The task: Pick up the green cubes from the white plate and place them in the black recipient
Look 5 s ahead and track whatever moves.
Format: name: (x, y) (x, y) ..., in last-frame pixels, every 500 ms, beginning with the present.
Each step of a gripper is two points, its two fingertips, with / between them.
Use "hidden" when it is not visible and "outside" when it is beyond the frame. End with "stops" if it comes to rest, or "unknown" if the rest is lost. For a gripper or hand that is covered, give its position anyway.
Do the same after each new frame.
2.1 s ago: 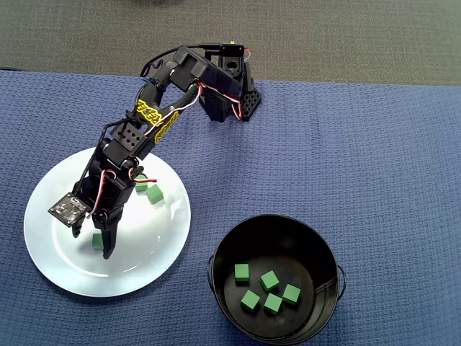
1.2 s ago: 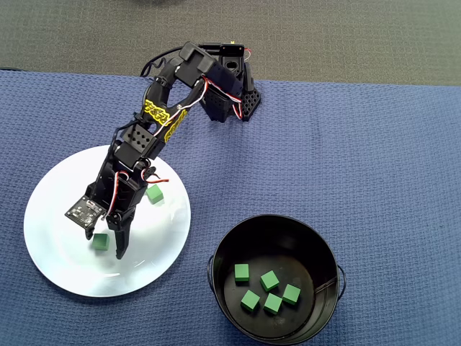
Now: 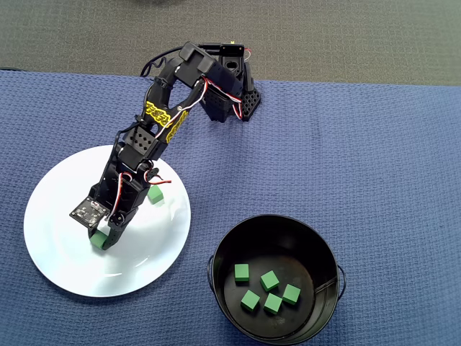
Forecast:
green cube: (99, 239) (148, 229) (197, 219) (233, 220) (249, 235) (264, 251) (267, 254) stops
green cube: (291, 294) (291, 294) (291, 294) (292, 295) (296, 297) (300, 299) stops
gripper: (92, 244)/(94, 245) (95, 222)/(97, 224) (158, 187)/(158, 188) (260, 232)/(261, 234) (279, 248)/(298, 274) (176, 201)/(180, 218) (124, 174)/(135, 194) (138, 179)/(147, 199) (147, 185)/(163, 202) (143, 192)/(159, 208) (144, 189)/(159, 205)

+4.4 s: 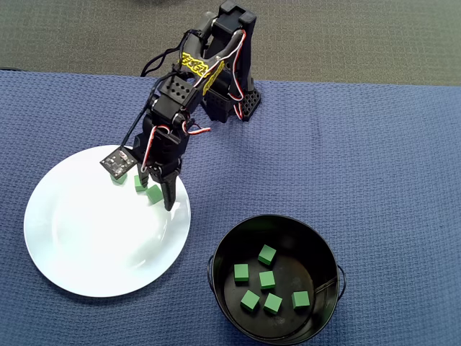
green cube: (155, 194) (155, 194) (155, 194) (155, 194) (155, 194) (155, 194) (150, 190) (146, 180) (170, 188) (232, 237) (255, 268)
green cube: (141, 183) (141, 183) (141, 183) (140, 182) (139, 181) (134, 180) stops
green cube: (267, 280) (267, 280) (267, 280) (267, 280) (267, 280) (267, 280) (267, 280) (267, 280) (267, 280) (267, 280) (281, 275)
green cube: (250, 301) (250, 301) (250, 301) (250, 301) (250, 301) (250, 301) (250, 301) (250, 301) (250, 301) (250, 301) (256, 310)
gripper: (144, 192)/(160, 207) (143, 190)/(158, 206) (145, 190)/(158, 205) (144, 191)/(157, 206) (147, 191)/(159, 205) (144, 192)/(154, 204) (144, 192)/(146, 195) (145, 182)/(145, 184) (160, 187)/(160, 189) (243, 236)/(244, 239) (252, 252)/(267, 284)

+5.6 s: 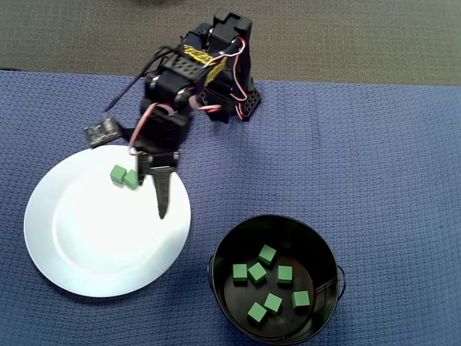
green cube: (133, 180) (133, 180) (133, 180) (133, 180) (133, 180) (133, 180) (133, 180) (134, 180) (135, 179) (138, 166) (187, 180)
gripper: (142, 188)/(158, 218) (124, 174)/(134, 200) (120, 168)/(108, 189) (126, 165)/(105, 179) (131, 170)/(110, 184) (141, 175)/(125, 189) (141, 178)/(127, 193) (140, 180)/(130, 191) (139, 179)/(138, 181) (143, 165)/(142, 167) (189, 177)/(187, 179)

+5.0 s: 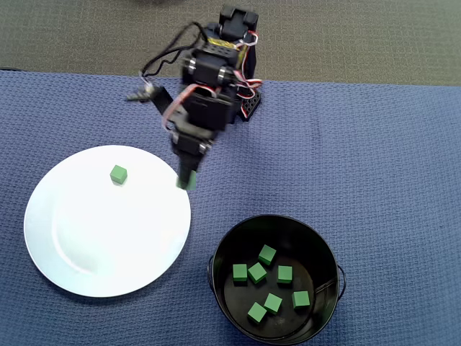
green cube: (187, 180) (246, 254) (250, 297) stops
gripper: (189, 177)/(187, 179) (247, 247)/(247, 250) (245, 238)/(247, 252) (143, 175)/(143, 175) (121, 171)/(115, 185) (116, 167)/(106, 187) (117, 168)/(108, 188) (118, 169)/(109, 188) (118, 173)/(109, 188) (123, 173)/(116, 186) (123, 173)/(122, 174)

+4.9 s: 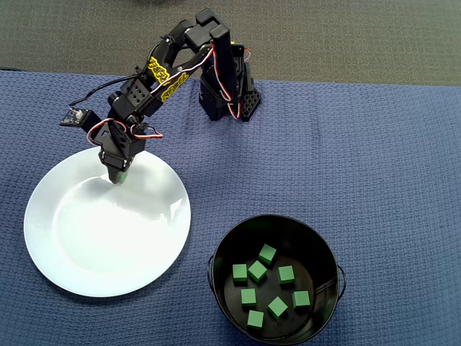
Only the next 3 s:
green cube: (249, 297) (249, 297) (249, 302) (249, 307) stops
green cube: (119, 174) (120, 164) (185, 210) (251, 255) (264, 263) stops
gripper: (123, 173)/(122, 174) (122, 163)/(121, 165) (176, 183)/(175, 184) (256, 248)/(260, 266) (220, 200)/(220, 202) (201, 152)/(201, 152) (210, 145)/(210, 145)

